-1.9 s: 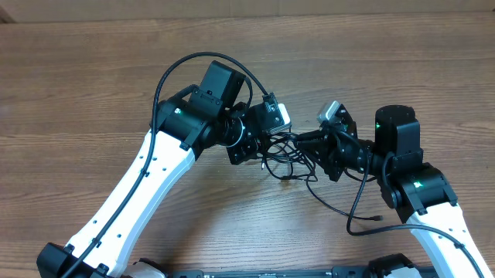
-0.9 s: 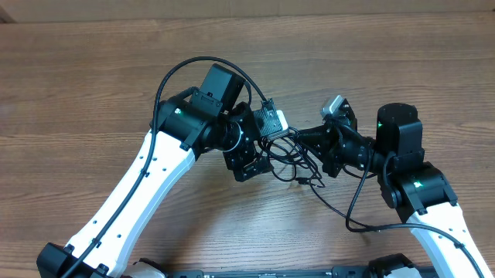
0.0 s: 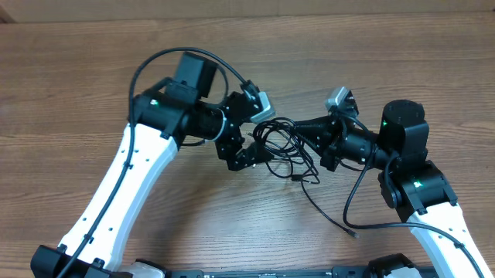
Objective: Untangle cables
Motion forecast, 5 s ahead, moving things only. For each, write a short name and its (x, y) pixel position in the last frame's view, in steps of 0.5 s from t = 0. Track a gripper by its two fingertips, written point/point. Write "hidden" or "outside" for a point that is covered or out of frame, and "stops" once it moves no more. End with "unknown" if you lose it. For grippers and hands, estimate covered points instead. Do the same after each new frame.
tangled black cable bundle: (286, 148) (285, 148) (283, 148) (278, 144) (266, 125) (272, 128) (278, 128) (279, 128) (282, 129) stops
robot's left gripper: (260, 121)/(271, 157) (261, 129)/(263, 143) (262, 136)/(262, 136) (259, 128)/(259, 129) (250, 108)/(250, 108) (266, 108)/(266, 108) (270, 107)/(271, 108) (271, 108)/(271, 108) (282, 116)/(282, 116) (286, 118)/(286, 119) (291, 122)/(291, 122)
robot's right gripper: (294, 126)/(295, 126) (293, 118)/(294, 117) (293, 118)/(293, 117) (292, 124)/(305, 109) (289, 126)/(311, 118) (290, 119)/(300, 127) (289, 119)/(295, 129) (286, 113)/(293, 124) (290, 113)/(294, 118) (294, 110)/(297, 113) (296, 112)/(296, 112)

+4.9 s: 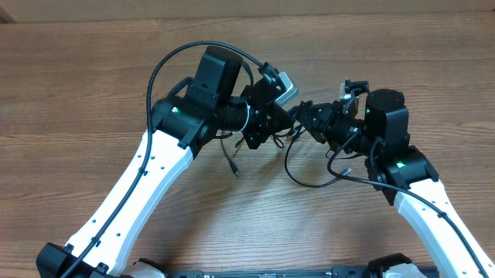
tangled black cable bundle: (283, 127) (282, 127) (283, 124) (282, 128) (283, 151) (285, 175) stops
robot's left gripper: (292, 122)/(292, 123) (274, 111)/(282, 119) (259, 111)/(268, 118) (256, 111)/(264, 117) (251, 111)/(263, 119) (214, 100)/(249, 116) (210, 93)/(246, 109) stops
robot's right gripper: (296, 112)/(296, 112) (293, 113)/(293, 113) (287, 106)/(287, 106) (286, 100)/(286, 100) (285, 105)/(285, 105) (276, 146)/(293, 155) (258, 207)/(282, 183) (266, 215)/(284, 195) (262, 215)/(279, 197) (260, 213)/(276, 196) (257, 221)/(271, 201)

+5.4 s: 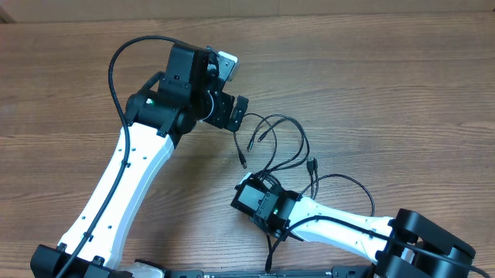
tangled black cable bundle: (285, 171) (287, 166) (282, 175) (275, 188) (275, 188) (275, 188) (275, 188) (276, 187) (278, 185) (281, 183) (280, 179)
robot's right gripper: (265, 211)/(276, 198) (273, 203)/(277, 198) (262, 185)/(265, 183) (287, 173)/(291, 171) (273, 205)/(284, 196) (258, 227)/(266, 217) (253, 221)/(263, 211) (245, 229)/(258, 213) (249, 227)/(259, 216) (257, 215)/(258, 214) (249, 196)/(250, 196)

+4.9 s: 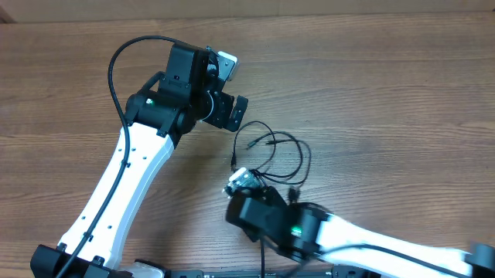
tangled black cable bundle: (277, 184) (288, 165) (292, 150) (283, 146) (281, 149) (272, 155) (272, 158) (269, 158) (269, 163) (272, 162) (269, 157)
robot's left gripper: (208, 93)/(245, 108) (208, 93)/(245, 108) (228, 95)/(259, 117) (265, 109)/(277, 144) (274, 122)/(273, 164) (253, 103)/(251, 144) (258, 116)/(255, 138) (264, 114)/(258, 151) (269, 139)/(269, 140) (268, 139)/(268, 139) (259, 131)/(259, 131)
robot's right gripper: (248, 203)/(248, 202) (280, 173)/(280, 173) (295, 157)/(295, 157) (290, 155)/(290, 155) (288, 158)/(288, 158) (284, 165)/(284, 165) (280, 174)/(280, 174) (280, 173)/(280, 173) (281, 170)/(281, 170) (282, 166)/(283, 160) (286, 153)/(287, 152)

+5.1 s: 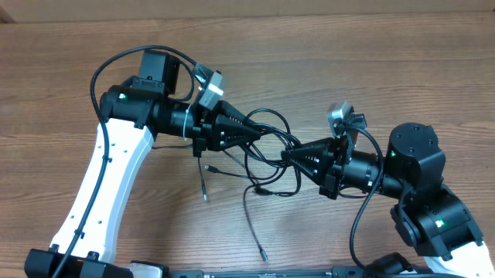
tangled black cable bundle: (268, 155) (269, 154) (271, 154) (272, 153) stops
robot's left gripper: (259, 129)/(258, 133) (259, 131)/(259, 131) (260, 126)/(258, 137) (259, 131)/(259, 132) (259, 128)/(258, 135) (258, 130)/(258, 133) (259, 125)/(258, 140) (259, 127)/(258, 135) (259, 126)/(258, 136) (250, 120)/(250, 128) (258, 124)/(258, 134)
robot's right gripper: (287, 152)/(287, 152) (287, 149)/(287, 149) (291, 145)/(291, 145) (292, 146)/(292, 146) (292, 146)/(292, 146) (292, 146)/(292, 146) (298, 143)/(298, 143) (296, 148)/(296, 148) stops

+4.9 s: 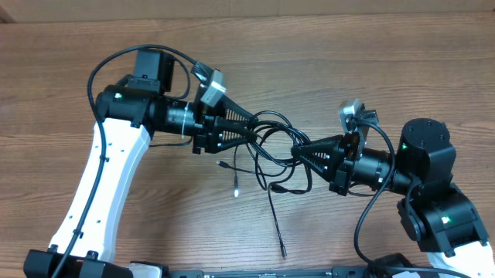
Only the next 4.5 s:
tangled black cable bundle: (275, 154) (275, 154) (274, 154) (271, 149) (263, 138) (261, 125) (259, 117) stops
robot's left gripper: (257, 122)/(256, 135) (259, 123)/(258, 133) (258, 128)/(258, 128) (258, 128)/(258, 128) (243, 116)/(243, 116) (244, 103)/(244, 103) (250, 104)/(250, 104) stops
robot's right gripper: (296, 149)/(296, 149) (296, 150)/(296, 150) (296, 151)/(296, 151) (287, 166)/(303, 138) (288, 159)/(303, 140) (281, 155)/(290, 145) (255, 123)/(266, 122) (263, 102)/(276, 104) (269, 91)/(277, 92) (272, 91)/(274, 91)

